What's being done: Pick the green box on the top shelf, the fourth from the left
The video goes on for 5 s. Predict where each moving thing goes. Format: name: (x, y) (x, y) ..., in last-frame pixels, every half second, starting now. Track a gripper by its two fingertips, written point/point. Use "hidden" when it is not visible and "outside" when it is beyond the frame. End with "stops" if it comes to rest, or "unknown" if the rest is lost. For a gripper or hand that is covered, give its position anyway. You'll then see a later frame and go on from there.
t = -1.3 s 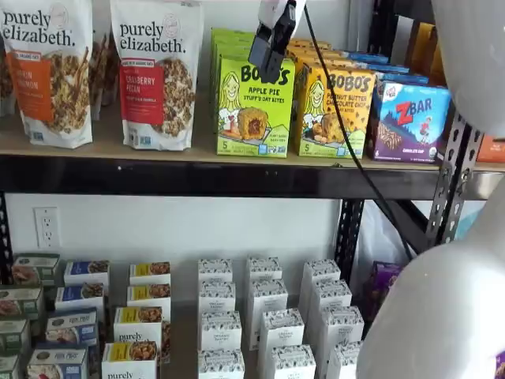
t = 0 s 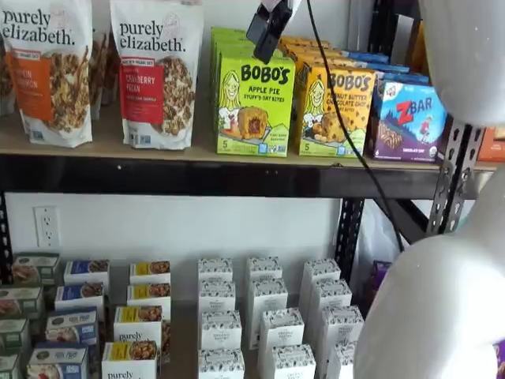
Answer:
white gripper with black fingers: (262, 61)/(252, 39) (266, 69)/(256, 48) (269, 82)/(260, 58) (271, 89)/(262, 64) (275, 97)/(265, 69) (275, 97)/(266, 70) (273, 96)/(267, 73) (272, 96)/(267, 75) stops

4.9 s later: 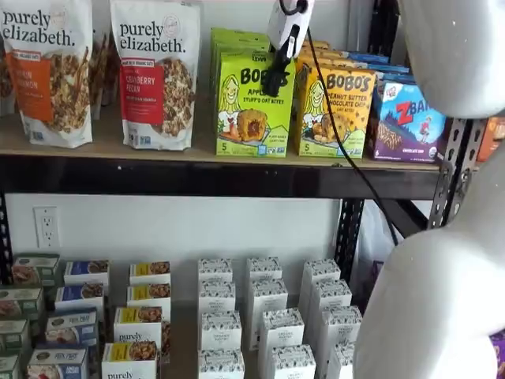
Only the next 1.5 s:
green Bobo's apple pie box: (255, 104) (254, 103) (259, 103) (274, 107)
white gripper with black fingers: (270, 95)/(267, 78) (270, 93)/(267, 77) (276, 92)/(272, 75) (291, 95)/(287, 78)

